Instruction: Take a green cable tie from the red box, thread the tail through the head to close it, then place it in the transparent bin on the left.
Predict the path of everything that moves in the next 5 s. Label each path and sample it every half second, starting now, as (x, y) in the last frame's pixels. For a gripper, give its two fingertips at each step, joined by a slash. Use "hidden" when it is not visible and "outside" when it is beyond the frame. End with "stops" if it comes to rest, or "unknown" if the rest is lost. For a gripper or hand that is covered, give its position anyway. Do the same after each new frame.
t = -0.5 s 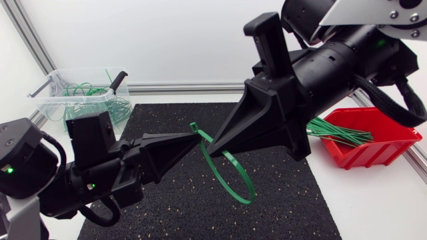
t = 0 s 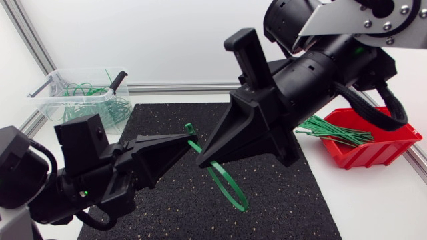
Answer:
green cable tie: (219, 172) (219, 173) (219, 175) (219, 175) (219, 175) (217, 174) (214, 170) (207, 165) (196, 176) (192, 179) (190, 180)
robot's left gripper: (198, 140)/(198, 140) (197, 148)/(197, 148) (198, 150)/(198, 150) (196, 146)/(196, 146) (197, 147)/(197, 147) (196, 146)/(196, 146) (193, 142)/(193, 142) (193, 144)/(193, 144) (190, 153)/(190, 153) (181, 154)/(181, 154) (183, 155)/(183, 155)
robot's right gripper: (194, 167)/(194, 167) (193, 164)/(193, 164) (193, 163)/(193, 163) (193, 162)/(193, 162) (191, 163)/(191, 163) (190, 162)/(190, 162) (185, 159)/(185, 159) (174, 140)/(174, 140) (173, 111)/(190, 135) (178, 113)/(197, 136) (164, 130)/(179, 145)

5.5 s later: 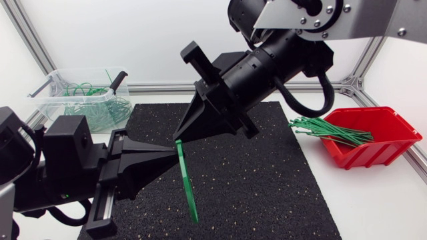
green cable tie: (187, 181) (173, 163) (159, 144) (132, 113) (70, 55) (73, 73) (75, 96) stops
robot's left gripper: (185, 156)/(185, 156) (191, 160)/(191, 160) (180, 151)/(180, 151) (129, 110)/(129, 110) (46, 31)/(46, 31) (55, 55)/(74, 57) (35, 41)/(67, 46) (24, 67)/(65, 74) (15, 107)/(61, 113) (33, 133)/(76, 137) (49, 150)/(88, 151)
robot's right gripper: (171, 140)/(175, 143) (168, 140)/(168, 140) (167, 134)/(173, 137) (206, 137)/(239, 136) (230, 129)/(265, 124) (238, 135)/(274, 129) (267, 127)/(307, 122) (338, 135)/(382, 134) (362, 143)/(408, 147) (362, 134)/(407, 138) (340, 141)/(379, 142)

